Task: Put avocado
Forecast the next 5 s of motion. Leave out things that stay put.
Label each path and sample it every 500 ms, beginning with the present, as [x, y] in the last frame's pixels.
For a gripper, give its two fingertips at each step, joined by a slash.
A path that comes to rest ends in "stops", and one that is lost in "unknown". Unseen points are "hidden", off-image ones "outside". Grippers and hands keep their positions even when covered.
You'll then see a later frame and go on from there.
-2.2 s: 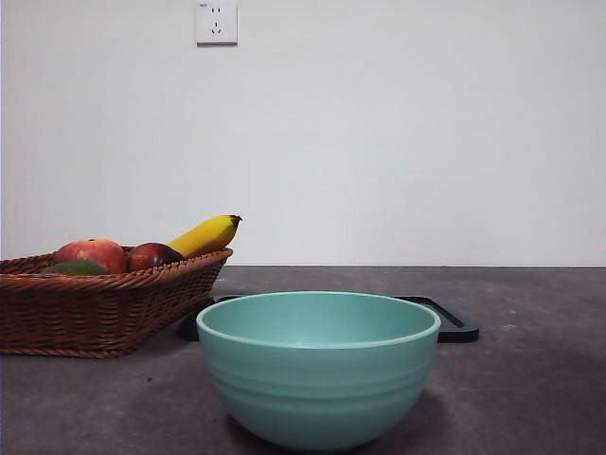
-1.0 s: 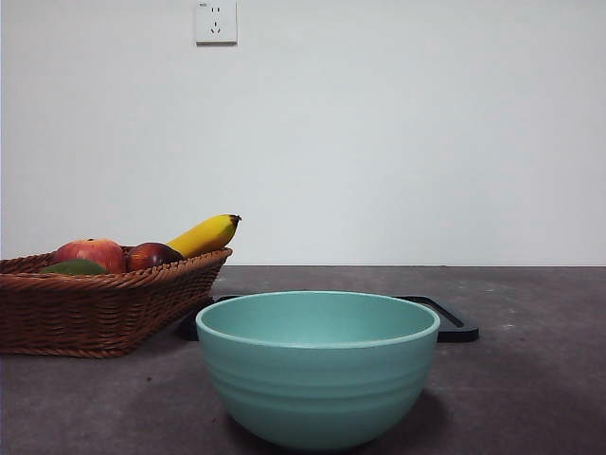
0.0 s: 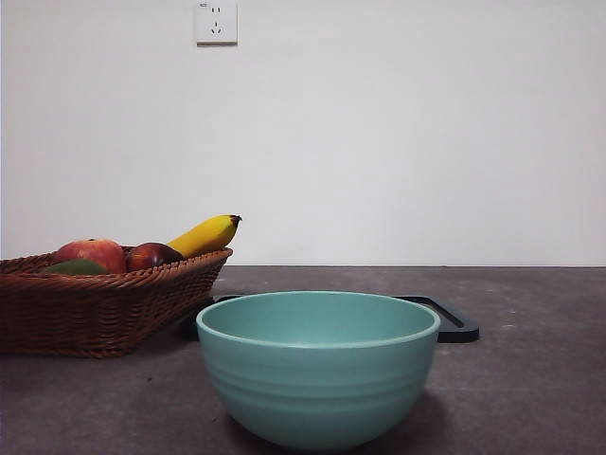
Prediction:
green avocado: [75, 286] [75, 286] [75, 286] [75, 286] [75, 286] [75, 286] [74, 287] [79, 250] [122, 160] [210, 178] [311, 326]
left gripper: outside outside outside [0, 138]/[64, 127] [16, 193]/[80, 184] [38, 278]/[103, 272] [41, 308]/[102, 303] [53, 265]/[111, 264] [100, 169]/[165, 165] [189, 196]/[258, 187] [291, 346]/[356, 351]

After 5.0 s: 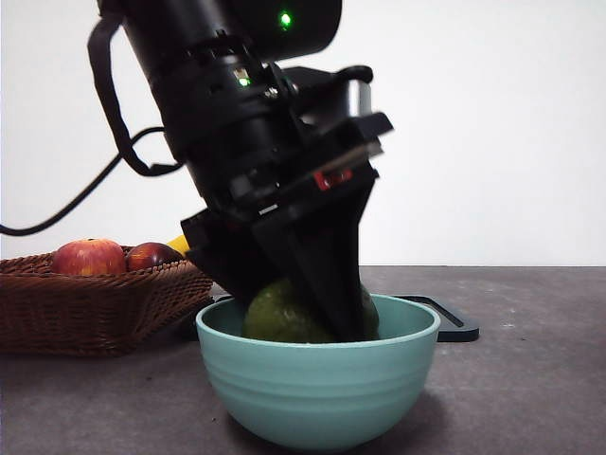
green avocado: [311, 325] [311, 357] [317, 358] [317, 358] [317, 358] [317, 358] [317, 358] [314, 355] [312, 292] [319, 243] [323, 282]
teal bowl: [318, 368] [307, 369] [314, 369] [314, 369] [314, 369] [314, 369] [314, 369] [310, 365] [308, 300] [317, 248] [322, 288]
left gripper: [292, 345]/[356, 351] [287, 364]/[355, 366] [302, 186]/[363, 162] [133, 70]/[165, 38] [2, 68]/[0, 33] stops
right gripper: outside outside outside outside [466, 97]/[517, 153] [362, 257]/[419, 278] [357, 320]/[390, 320] [356, 318]/[372, 316] [359, 264]/[371, 263] [361, 228]/[370, 228] [363, 238]/[379, 240]

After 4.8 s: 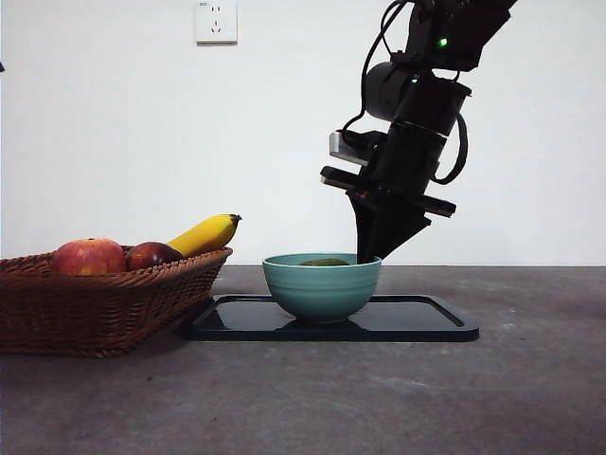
left gripper: [3, 68]/[0, 33] [3, 68]/[0, 33] [4, 68]/[0, 33] [10, 66]/[0, 31] [17, 39]/[17, 21] [20, 27]/[24, 16] outside outside outside outside outside
right gripper: [362, 269]/[369, 269] [363, 200]/[391, 204] [442, 27]/[475, 45] [510, 27]/[537, 71] [510, 38]/[525, 60] [509, 43]/[519, 55] [509, 43]/[519, 55] [509, 43]/[519, 55] [509, 43]/[519, 55] [507, 41]/[517, 54] outside

